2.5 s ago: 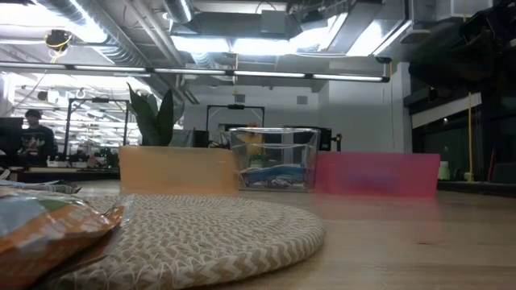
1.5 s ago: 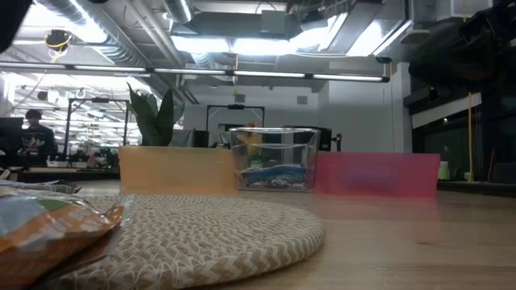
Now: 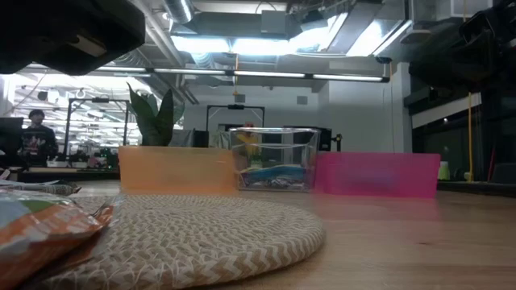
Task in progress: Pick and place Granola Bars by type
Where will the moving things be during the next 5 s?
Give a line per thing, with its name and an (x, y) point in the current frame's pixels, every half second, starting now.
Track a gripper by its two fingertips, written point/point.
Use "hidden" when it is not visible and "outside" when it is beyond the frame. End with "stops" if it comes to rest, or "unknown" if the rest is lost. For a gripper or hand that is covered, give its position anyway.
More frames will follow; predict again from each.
orange and white granola bar: (39, 234) (33, 234) (25, 229) (23, 222) hidden hidden hidden hidden (189, 12) (200, 28) (200, 57)
robot's left gripper: outside outside outside outside outside outside outside outside (207, 5)/(209, 3) (201, 30)/(204, 29) (204, 58)/(207, 58)

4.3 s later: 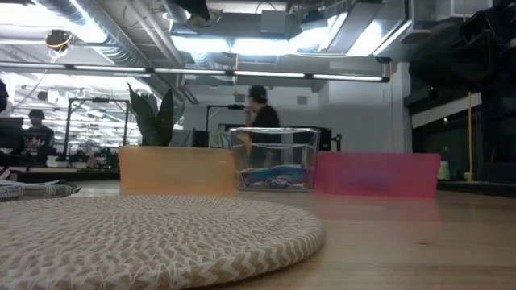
orange and white granola bar: (202, 17) (198, 45) (203, 72) (206, 91) (204, 114) (197, 142) (191, 166) (187, 174) (180, 182) stops
robot's left gripper: (205, 21)/(208, 19) (201, 46)/(203, 46) (207, 75)/(209, 76) (206, 93)/(208, 93) (206, 112)/(208, 113) (199, 138)/(201, 139) (180, 167)/(181, 168) (191, 159)/(192, 159) (193, 158)/(194, 158) (195, 158)/(196, 156) (182, 132)/(184, 129)

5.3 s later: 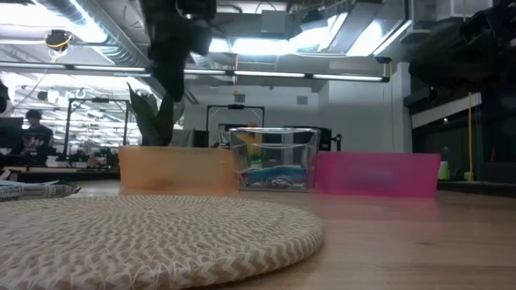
robot's left gripper: (178, 102)/(180, 97) (150, 63)/(148, 52) (90, 29)/(79, 9) outside outside outside outside outside outside outside outside

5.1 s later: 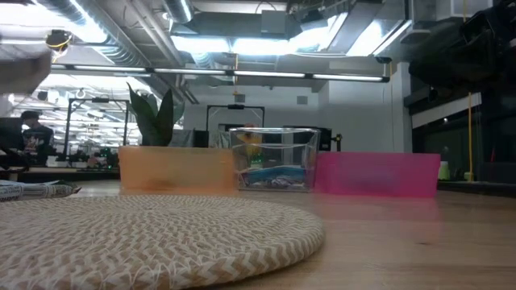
white granola bar with orange end: (8, 72) (64, 0) (189, 1) (227, 3) (230, 21) (213, 60) (198, 95) (184, 129) (173, 150) (169, 164) (169, 172)
robot's left gripper: outside outside outside outside (236, 32)/(238, 28) (221, 56)/(224, 55) (186, 103)/(188, 104) (180, 134)/(183, 135) (163, 156)/(165, 157) stops

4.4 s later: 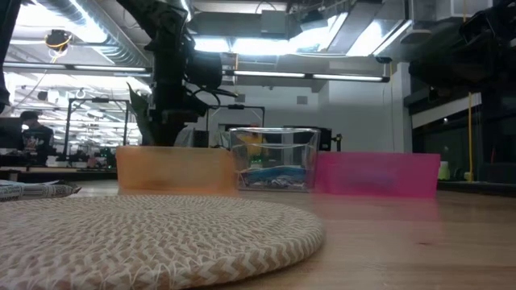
white granola bar with orange end: (169, 162) (169, 170) (169, 175) stops
robot's left gripper: (163, 157)/(166, 158) (162, 158)/(167, 159) (166, 152)/(170, 151) (160, 101)/(165, 94) (120, 36)/(119, 15) (45, 19)/outside (20, 99)/(0, 86) (41, 114)/(25, 103) (17, 161)/outside (20, 184)/outside (23, 181)/outside

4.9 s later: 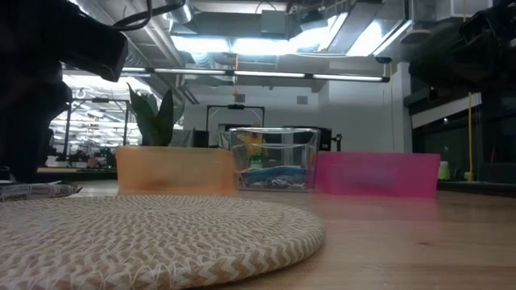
red and green granola bar: (24, 193) (25, 192) (26, 191) (27, 191) (29, 176) (49, 127) (111, 59) (190, 18) (220, 14) (239, 19) (252, 20)
robot's left gripper: (25, 181)/outside (10, 178)/outside outside (1, 197)/outside outside (37, 140)/(26, 136) (137, 83)/(133, 74) (213, 32)/(212, 22) (245, 18)/(245, 10) (250, 31)/(252, 26) (260, 28)/(262, 24)

